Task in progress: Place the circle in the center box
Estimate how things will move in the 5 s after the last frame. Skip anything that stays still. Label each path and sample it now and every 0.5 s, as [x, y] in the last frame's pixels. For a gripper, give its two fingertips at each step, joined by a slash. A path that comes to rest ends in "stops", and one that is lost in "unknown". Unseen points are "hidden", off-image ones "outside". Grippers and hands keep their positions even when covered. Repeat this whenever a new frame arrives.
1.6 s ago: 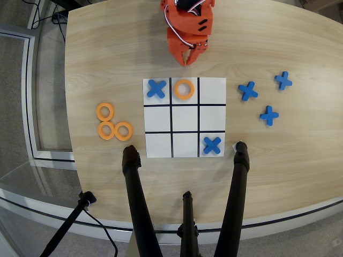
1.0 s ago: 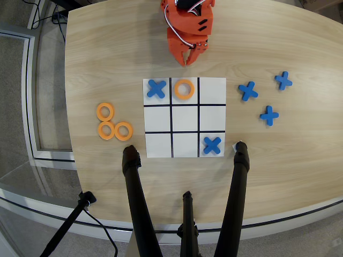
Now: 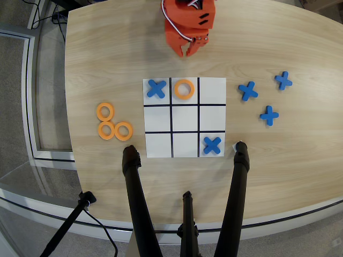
gripper: [182, 55]/[184, 55] [167, 100]/[177, 103] [137, 125]/[146, 131] [121, 125]/[132, 132] [124, 129]/[135, 137] [129, 133]/[140, 140] [126, 133]/[137, 141] [125, 133]/[136, 141] [126, 133]/[136, 141] [127, 131]/[138, 138] [130, 125]/[141, 132]

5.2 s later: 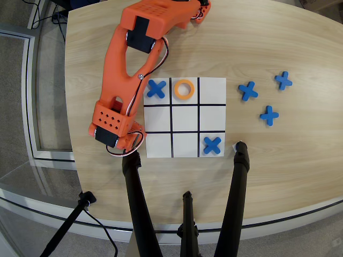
gripper: [132, 123]/[142, 130] [138, 112]/[149, 119] [136, 113]/[139, 115] [136, 112]/[138, 113] [134, 119]/[135, 120] [181, 115]/[183, 115] [194, 123]/[196, 124] [190, 117]/[191, 118] [192, 123]/[193, 124] [191, 121]/[193, 122] [191, 120]/[193, 121]

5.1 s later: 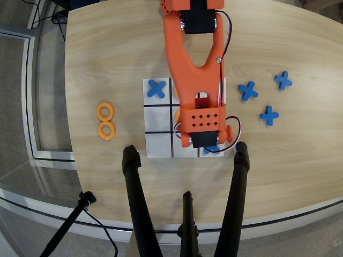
gripper: [191, 120]/[193, 121] [191, 119]/[192, 120] [190, 120]/[192, 121] [190, 120]/[196, 123] [190, 130]/[198, 133] [185, 65]/[194, 66] [182, 60]/[185, 60] [163, 55]/[163, 55] [137, 22]/[137, 22] [137, 13]/[137, 13] [137, 13]/[137, 13]

